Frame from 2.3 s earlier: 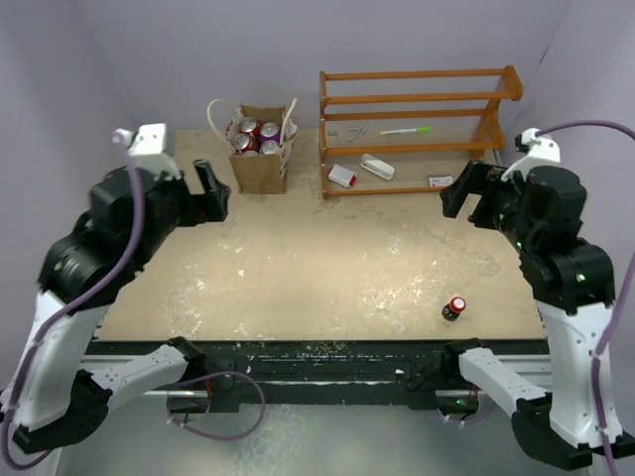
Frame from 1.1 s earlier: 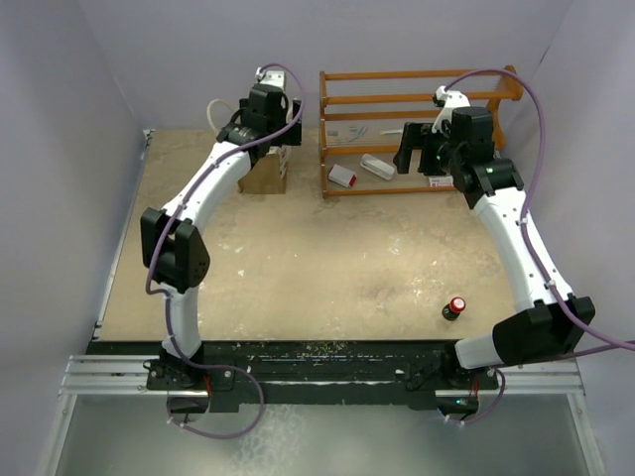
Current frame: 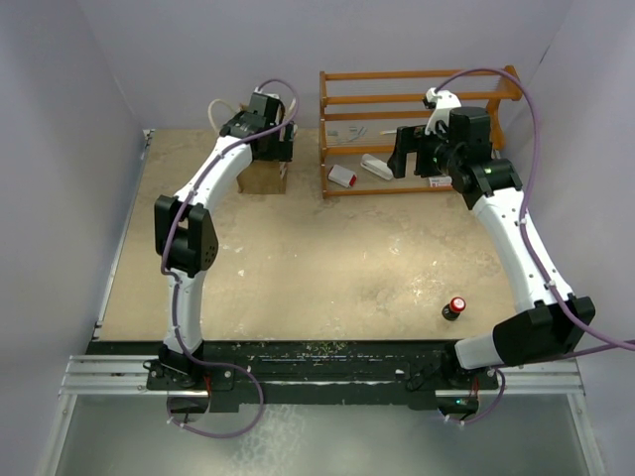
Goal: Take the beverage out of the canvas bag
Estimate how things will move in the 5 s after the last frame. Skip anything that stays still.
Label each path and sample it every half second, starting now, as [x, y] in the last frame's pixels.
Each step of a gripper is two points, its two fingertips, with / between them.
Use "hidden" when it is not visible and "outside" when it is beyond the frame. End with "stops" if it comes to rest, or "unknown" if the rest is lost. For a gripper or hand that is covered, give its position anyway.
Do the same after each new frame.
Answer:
brown canvas bag: [261, 151] [261, 151] [261, 151] [262, 151] [263, 160] [266, 204] [269, 245] [270, 261] stops
robot's left gripper: [254, 156]/[284, 158] [254, 159]/[282, 163] [258, 162]/[272, 166] [260, 168]/[267, 170] [264, 180]/[269, 181] [274, 228]/[281, 230] [275, 282]/[283, 283] [268, 289]/[284, 290] [245, 247]/[282, 248] [189, 229]/[228, 222] [199, 254]/[220, 248]
robot's right gripper: [389, 162]/[424, 157] [384, 165]/[419, 159] [381, 166]/[414, 160] [378, 167]/[412, 161] [374, 169]/[407, 163] [371, 189]/[401, 182] [384, 236]/[412, 229] [386, 246]/[416, 244] [392, 233]/[426, 235] [352, 221]/[380, 225] [275, 228]/[303, 219]

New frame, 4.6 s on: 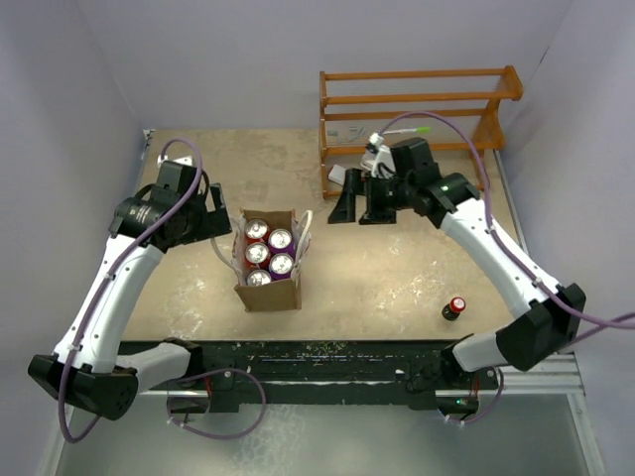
robot's left gripper: [188, 237]/[226, 228] [201, 257]/[217, 252] [208, 263]/[214, 261] [213, 263]/[217, 262] [215, 264]/[218, 262] stops
robot's right gripper: [329, 220]/[358, 222] [269, 228]/[295, 217] [272, 253]/[296, 241] [274, 263]/[300, 247] [262, 254]/[289, 237] [267, 263]/[292, 251] [271, 268]/[294, 257] [270, 271]/[295, 260] [271, 273]/[294, 262] [271, 272]/[293, 260] [272, 270]/[293, 257]

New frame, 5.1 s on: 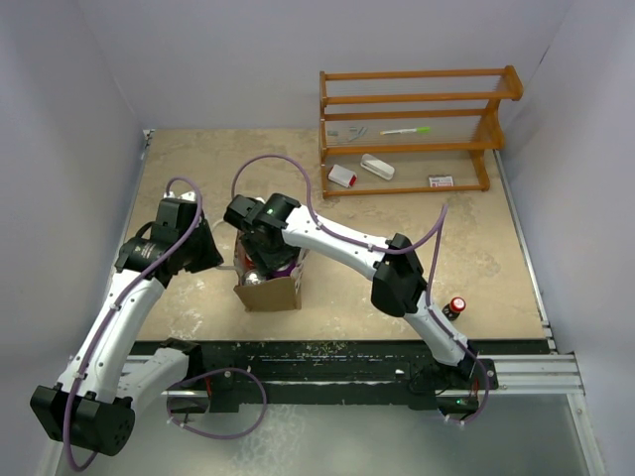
purple soda can: [283, 269] [283, 265] [282, 257] [283, 245] [297, 210] [341, 193] [382, 236] [398, 238] [398, 243] [398, 243] hidden
robot's right gripper: [272, 270]/[293, 256] [272, 266]/[293, 251] [268, 258]/[288, 242] [266, 244]/[288, 229] [286, 188]/[312, 184] [347, 172]/[368, 180] [379, 233]/[402, 237] [387, 224]/[411, 226] [388, 234]/[412, 235] [386, 232]/[416, 233] [345, 278]/[377, 270]

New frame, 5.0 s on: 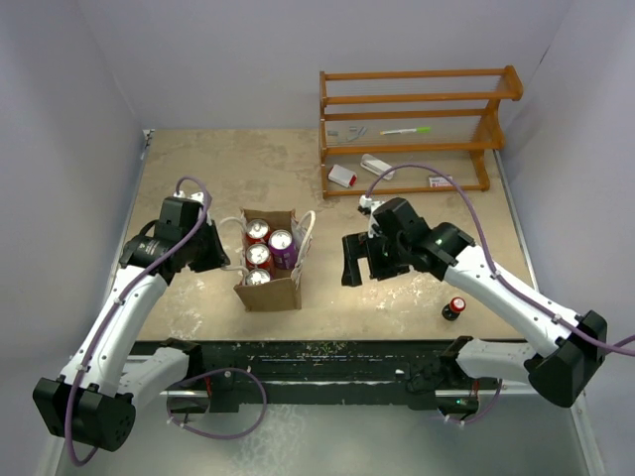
robot's right gripper: [344, 280]/[376, 272] [351, 258]/[386, 246] [328, 236]/[360, 222] [264, 240]/[288, 209] [262, 253]/[275, 217] [278, 266]/[285, 231] [281, 256]/[285, 222] [280, 260]/[284, 229] [282, 257]/[284, 236] [281, 255]/[284, 233] [279, 253]/[283, 231]

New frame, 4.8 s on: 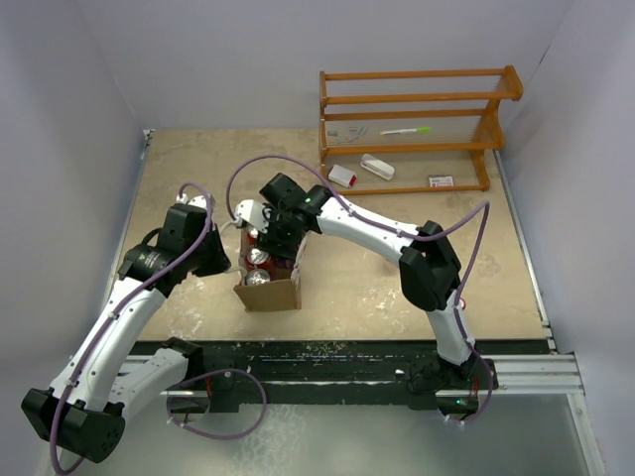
purple soda can: [283, 249] [283, 242] [281, 238] [272, 226] [288, 192] hidden hidden [438, 242] [436, 247] stops
robot's right gripper: [280, 255]/[284, 233] [275, 247]/[282, 224] [269, 241]/[279, 220] [264, 229]/[277, 208] [278, 192]/[298, 175] [350, 170]/[378, 165] [436, 191]/[461, 200] [434, 233]/[457, 242] [431, 239]/[453, 248] [428, 231]/[455, 243] [427, 199]/[457, 211]

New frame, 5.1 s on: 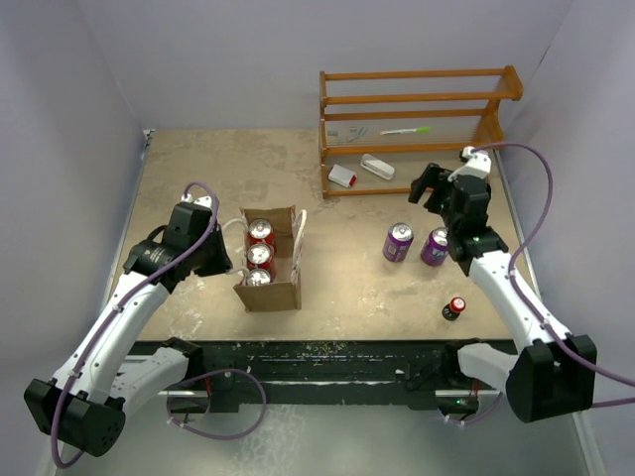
red soda can: [262, 239] [262, 239] [262, 239] [262, 239] [262, 239] [262, 239] [261, 238] [260, 237] [258, 233] [253, 221] [248, 206]
robot's right gripper: [412, 183]/[443, 191] [306, 181]/[330, 165] [248, 204]/[267, 189] [252, 242]/[274, 229] [251, 238]/[276, 226] [249, 237]/[274, 226] [249, 238]/[274, 228] [248, 237]/[270, 228] [247, 237]/[268, 226] [236, 216]/[258, 204] [234, 200]/[258, 187]

